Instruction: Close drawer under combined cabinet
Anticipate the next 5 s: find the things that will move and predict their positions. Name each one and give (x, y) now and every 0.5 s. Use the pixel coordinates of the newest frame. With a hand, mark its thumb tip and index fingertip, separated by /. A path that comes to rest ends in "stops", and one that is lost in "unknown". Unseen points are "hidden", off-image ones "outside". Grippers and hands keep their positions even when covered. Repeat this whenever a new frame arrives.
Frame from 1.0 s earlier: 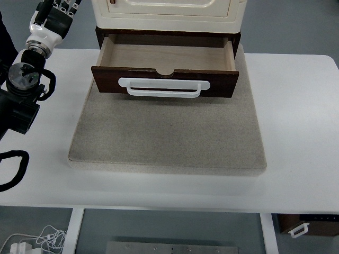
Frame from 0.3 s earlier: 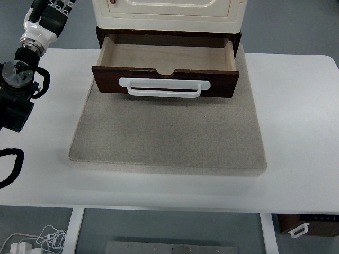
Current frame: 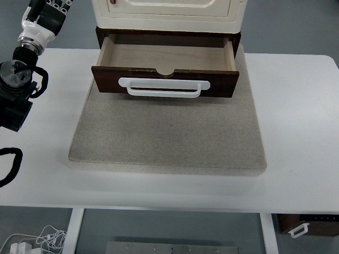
black and white five-fingered robot hand: (40, 0)/(52, 0) outside outside outside outside outside (232, 58)/(256, 11) (209, 104)/(240, 66) (186, 151)/(223, 120) (169, 158)/(205, 132) (166, 145)/(198, 119)

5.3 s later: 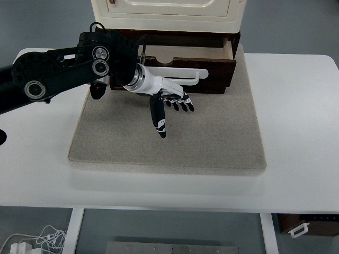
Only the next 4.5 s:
dark wooden drawer with white handle: (166, 61) (167, 57) (167, 53) (167, 50) stops
black and white five-fingered robot hand: (164, 137)/(193, 111) (163, 125)/(189, 98) (163, 113)/(185, 85) (162, 105)/(181, 77) (179, 103)/(203, 73) (231, 30)/(251, 19) outside outside outside outside

